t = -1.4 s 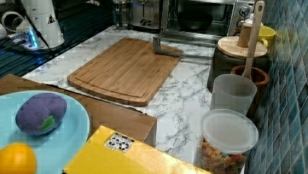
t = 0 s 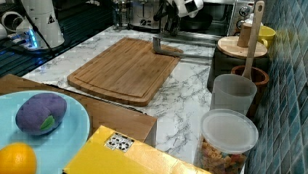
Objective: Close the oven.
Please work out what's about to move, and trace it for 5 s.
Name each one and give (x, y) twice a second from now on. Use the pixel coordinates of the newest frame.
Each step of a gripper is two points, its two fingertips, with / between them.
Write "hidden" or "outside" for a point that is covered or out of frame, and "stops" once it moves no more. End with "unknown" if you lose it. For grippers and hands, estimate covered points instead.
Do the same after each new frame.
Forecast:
toaster oven door: (192, 45) (192, 45) (192, 45) (192, 45) (192, 45) (192, 44) (192, 43) (192, 42) (193, 36) (195, 29) (196, 23)
robot gripper: (171, 35)/(175, 35) (174, 44)/(180, 44) (177, 52)/(184, 53) (177, 56)/(184, 56) (176, 55)/(181, 56) (177, 53)/(181, 54) (180, 50)/(184, 51) (182, 47)/(186, 48) (184, 39)/(188, 40) (187, 29)/(191, 30) (194, 16)/(198, 16)

